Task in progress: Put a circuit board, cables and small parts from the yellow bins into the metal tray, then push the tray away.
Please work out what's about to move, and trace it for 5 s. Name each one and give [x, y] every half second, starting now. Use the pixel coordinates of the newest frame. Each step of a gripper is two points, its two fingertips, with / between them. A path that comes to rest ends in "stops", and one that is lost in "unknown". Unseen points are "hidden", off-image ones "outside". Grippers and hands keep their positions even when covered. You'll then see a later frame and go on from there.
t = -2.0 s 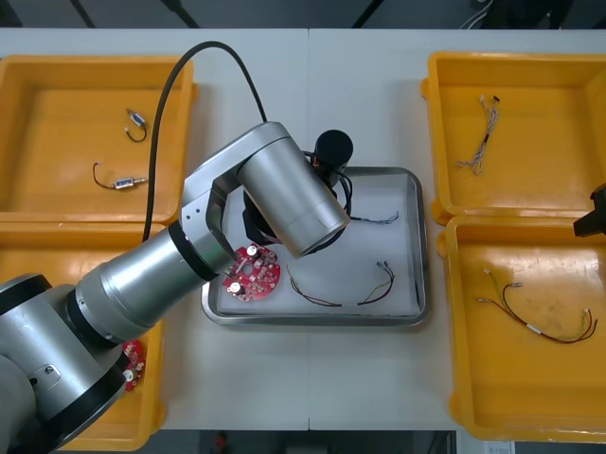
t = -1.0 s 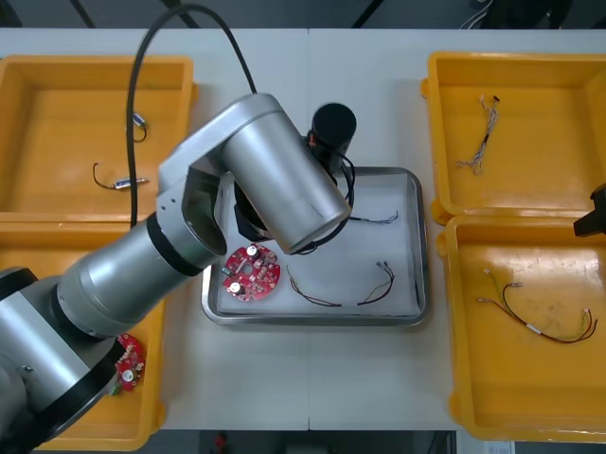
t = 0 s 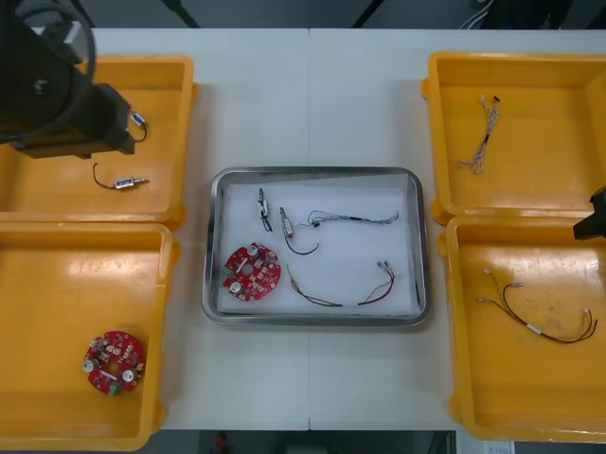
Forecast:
metal tray: [315, 246] [315, 246] [315, 246] [315, 246] [315, 246] [315, 246] [315, 246] [315, 247] [318, 240] [320, 199] [327, 158]
round red circuit board: [252, 272] [252, 272] [252, 272] [252, 272] [252, 272] [252, 272] [252, 272] [252, 272] [254, 265] [258, 222] [266, 180]
small solenoid with black lead: [263, 209] [263, 209] [263, 209] [263, 209] [263, 209] [263, 209] [263, 209] [264, 210] [267, 203] [271, 166] [282, 129]
small solenoid with black lead: [291, 232] [291, 232] [291, 232] [291, 232] [291, 232] [291, 232] [291, 232] [291, 233] [293, 226] [296, 185] [305, 147]
grey and white cable bundle: [348, 219] [348, 219] [348, 219] [348, 219] [348, 219] [348, 219] [348, 219] [348, 219] [351, 215] [352, 176] [361, 141]
red, black and yellow cable: [345, 290] [345, 290] [345, 290] [345, 290] hidden hidden hidden [345, 291] [346, 285] [346, 241] [351, 197]
robot's left gripper: [130, 150]/[93, 155] [21, 195]/outside [11, 233]/outside [15, 256]/outside [23, 262]/outside stops
robot's right gripper: [574, 235]/outside [520, 229]/[551, 225] [444, 234]/[470, 220] [385, 265]/[401, 239] [338, 307]/[343, 275] [319, 333]/[319, 300] [312, 338]/[312, 306] [313, 337]/[314, 315] [313, 326]/[314, 315] [314, 272]/[314, 263] [325, 224]/[326, 216]

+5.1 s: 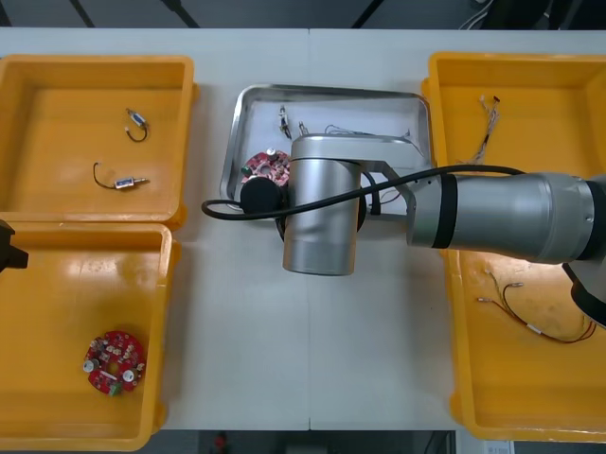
metal tray: [329, 149] [318, 131] [315, 105] [311, 84] stops
round red circuit board: [268, 171] [259, 157] [256, 130] [255, 108] stops
small solenoid with black lead: [284, 122] [259, 109] [259, 85] [257, 64] stops
small solenoid with black lead: [307, 139] [294, 124] [293, 98] [290, 78] [289, 77] [288, 76] hidden [288, 76] stops
grey and white cable bundle: [364, 134] [348, 113] [345, 89] [342, 69] [340, 67] [339, 66] hidden [339, 66] stops
red, black and yellow cable: [352, 188] [344, 165] [338, 138] [334, 119] [333, 119] [332, 119] hidden [332, 119] stops
robot's right gripper: [325, 217]/[326, 209] [319, 194]/[319, 187] [315, 165]/[315, 158] [305, 136]/[305, 129] [303, 140]/[304, 119] [319, 168]/[320, 139] [335, 173]/[351, 146] [417, 184]/[448, 168] [490, 200]/[527, 196] [569, 230]/outside outside

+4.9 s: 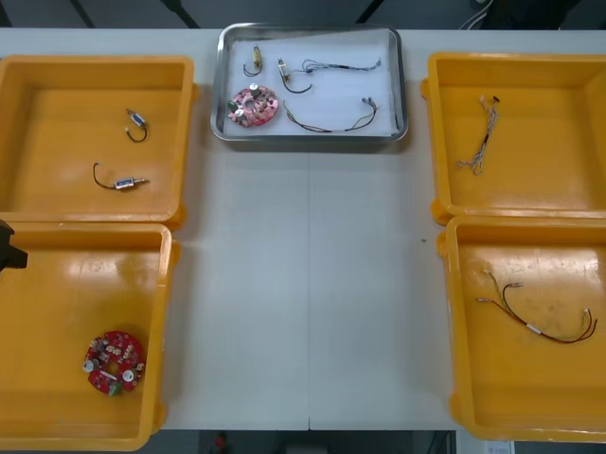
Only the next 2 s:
robot's right gripper: outside [597, 250]/outside [591, 254]/outside stops

